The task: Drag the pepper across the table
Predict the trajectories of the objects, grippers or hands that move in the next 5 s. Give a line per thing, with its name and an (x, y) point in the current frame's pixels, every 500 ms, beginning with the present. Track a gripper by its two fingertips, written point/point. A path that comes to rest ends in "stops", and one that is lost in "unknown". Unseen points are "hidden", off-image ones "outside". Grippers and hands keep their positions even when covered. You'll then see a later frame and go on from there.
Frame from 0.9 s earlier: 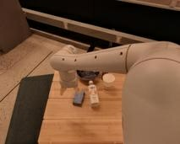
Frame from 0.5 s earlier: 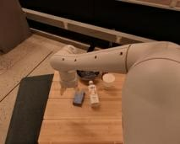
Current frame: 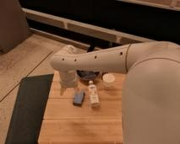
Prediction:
robot's right gripper: (63, 96)/(81, 94) (63, 96)/(81, 94) (63, 96)/(81, 94) (63, 95)/(81, 94) (70, 86)/(86, 84) (68, 74)/(83, 69) (64, 74)/(77, 69) (64, 75)/(77, 70) (63, 70)/(73, 63) (63, 73)/(72, 65) (61, 77)/(70, 69)

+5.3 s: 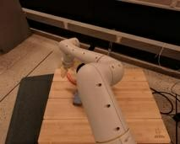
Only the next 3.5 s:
red chili pepper: (71, 80) (72, 80) (72, 80) (72, 80) (69, 79) (60, 77) (52, 75) (47, 74)
robot's right gripper: (63, 79)/(72, 72) (63, 81)/(72, 75) (66, 81)/(73, 78) (70, 81)/(71, 80) (66, 75)/(67, 74) (57, 71)/(58, 71) (44, 75)/(44, 74) (42, 78)/(47, 71)

